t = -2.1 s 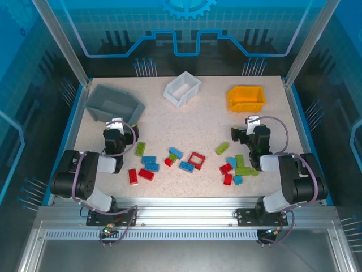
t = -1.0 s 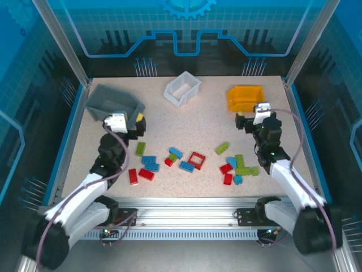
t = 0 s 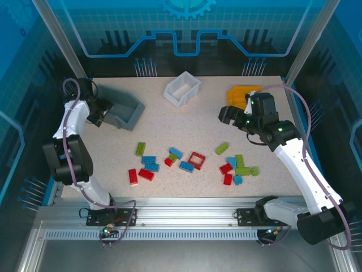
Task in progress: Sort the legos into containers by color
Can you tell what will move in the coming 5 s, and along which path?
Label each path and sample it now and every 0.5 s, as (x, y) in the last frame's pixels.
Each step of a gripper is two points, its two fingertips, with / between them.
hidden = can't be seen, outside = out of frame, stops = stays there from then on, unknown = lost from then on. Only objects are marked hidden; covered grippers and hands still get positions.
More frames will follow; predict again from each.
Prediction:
gray plastic bin: (114, 107) (116, 107) (136, 105) (142, 104) (146, 103) (148, 103) (153, 105) (159, 107) (162, 108) stops
white plastic bin: (182, 89) (182, 89) (182, 89) (182, 89) (185, 92) (192, 101) (197, 109) (196, 114) stops
robot's left gripper: (102, 120)/(110, 109) (107, 117)/(112, 111) (122, 110)/(122, 109) (126, 105)/(126, 105) (128, 105)/(132, 103) (128, 104)/(133, 102) (143, 104)/(144, 104) (143, 108)/(150, 106) (151, 103)/(162, 100) (191, 142)/(202, 144) (190, 144)/(200, 146)
robot's right gripper: (223, 113)/(240, 120) (218, 114)/(236, 121) (207, 96)/(221, 102) (183, 91)/(195, 97) (190, 95)/(195, 98) (200, 105)/(204, 106) (210, 116)/(213, 116) (202, 115)/(213, 114) (244, 103)/(255, 113) (244, 99)/(250, 110) (244, 96)/(251, 109)

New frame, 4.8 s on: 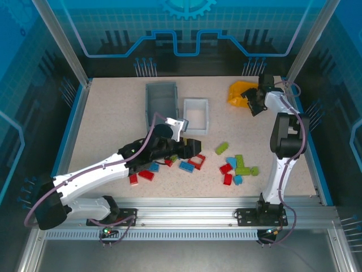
orange plastic bin: (247, 96) (247, 96) (237, 103) (228, 111) (224, 115) (225, 116) stops
robot's left gripper: (191, 142)/(202, 144) (189, 146)/(199, 149) (187, 146)/(197, 149) (181, 145)/(192, 148) (180, 146)/(190, 148) (185, 153)/(196, 155) (200, 170)/(211, 176) (205, 169)/(215, 175) (205, 169)/(216, 175) (198, 151)/(210, 155) (186, 142)/(198, 144)
robot's right gripper: (243, 98)/(250, 110) (244, 94)/(249, 107) (247, 101)/(249, 104) (236, 112)/(238, 113) (235, 117)/(239, 117) (239, 114)/(252, 117) (256, 156)/(266, 170) (252, 162)/(256, 174) (252, 165)/(255, 173) (238, 131)/(243, 135) (222, 118)/(230, 121)

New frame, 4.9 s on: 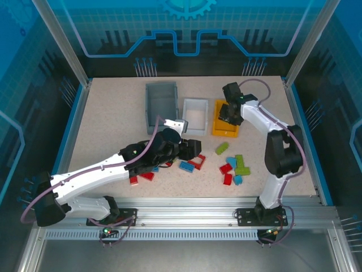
smooth red lego brick: (133, 177) (133, 177) (133, 177) (133, 177) (134, 171) (146, 142) (164, 115) (164, 118) stops
robot's left gripper: (187, 142)/(199, 144) (169, 144)/(182, 143) (130, 168)/(142, 161) (126, 177)/(138, 170) (129, 175)/(134, 173) (146, 137)/(152, 135) (161, 113)/(166, 112) (158, 113)/(166, 112) (167, 118)/(178, 118) (163, 161)/(172, 161) (167, 160)/(176, 160)
robot's right gripper: (223, 118)/(230, 120) (220, 118)/(231, 122) (186, 134)/(199, 130) (163, 176)/(173, 165) (162, 174)/(171, 165) (175, 150)/(189, 144) (180, 136)/(194, 133) (187, 141)/(201, 139) (204, 148)/(218, 147) (206, 157)/(218, 154) (226, 156)/(241, 159)

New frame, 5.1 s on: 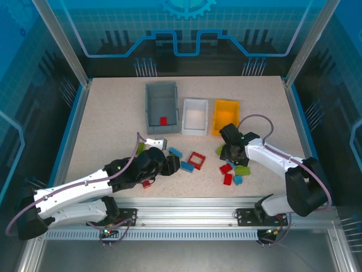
studded red lego brick: (145, 180) (145, 180) (145, 180) (145, 180) (145, 180) (145, 180) (145, 180) hidden hidden (154, 121) (154, 121)
curved blue lego: (231, 162) (231, 162) hidden hidden (196, 122) hidden (198, 123) stops
robot's left gripper: (168, 160)/(178, 160) (170, 160)/(180, 160) (170, 160)/(180, 160) (161, 154)/(171, 153) (140, 151)/(151, 147) (137, 177)/(148, 173) (143, 182)/(149, 179) (156, 138)/(161, 137) (157, 113)/(161, 112) (153, 117)/(162, 117) (162, 116)/(173, 115)
robot's right gripper: (227, 156)/(240, 160) (225, 160)/(237, 164) (225, 153)/(232, 155) (194, 123)/(201, 124) (189, 120)/(200, 120) (175, 143)/(188, 138) (172, 168)/(183, 160) (181, 148)/(194, 143) (181, 134)/(194, 131) (181, 133)/(195, 130) (214, 141)/(226, 146)

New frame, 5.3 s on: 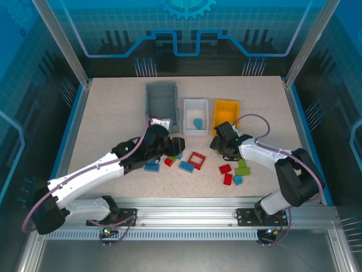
long rounded green lego: (222, 148) (222, 148) hidden hidden (224, 125) stops
blue rectangular lego brick: (149, 160) hidden hidden hidden (149, 160) (151, 160) (154, 157) (180, 126) (190, 119) (192, 120) hidden
robot's left gripper: (172, 141)/(183, 142) (167, 153)/(177, 152) (167, 152)/(176, 150) (162, 154)/(173, 152) (136, 166)/(150, 155) (142, 164)/(150, 155) (147, 157)/(150, 152) (177, 118)/(182, 116) (188, 115)/(194, 114) (189, 117)/(200, 117) (198, 139)/(210, 142)
robot's right gripper: (216, 145)/(227, 151) (220, 146)/(224, 148) (219, 117)/(223, 119) (218, 118)/(228, 121) (181, 145)/(192, 138) (174, 164)/(184, 154) (179, 159)/(189, 151) (211, 139)/(224, 137) (219, 135)/(233, 135) (228, 135)/(243, 139) (232, 154)/(248, 156)

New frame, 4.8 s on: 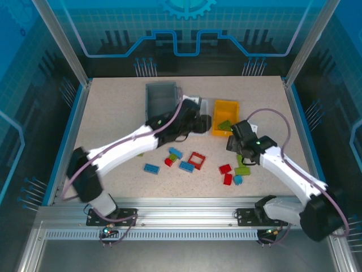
green rectangular lego brick: (241, 161) (241, 161) hidden hidden hidden (219, 115) stops
red lego window frame: (196, 160) (196, 160) (196, 160) (196, 160) (196, 160) (196, 160) (196, 160) (197, 159) (192, 149) (165, 107) (164, 99)
robot's left gripper: (196, 120)/(208, 121) (187, 151)/(198, 154) (185, 150)/(196, 152) (179, 148)/(191, 149) (169, 152)/(182, 153) (162, 154)/(175, 153) (187, 152)/(196, 154) (190, 158)/(194, 159) (187, 146)/(189, 146) (154, 104)/(155, 103) (157, 100)/(159, 100)
robot's right gripper: (233, 143)/(249, 147) (234, 160)/(247, 162) (238, 161)/(244, 163) (227, 127)/(232, 128) (219, 115)/(229, 118) (214, 111)/(225, 112) (214, 156)/(223, 154) (215, 159)/(224, 158) (211, 157)/(220, 155) (186, 139)/(196, 134) (182, 133)/(194, 129)

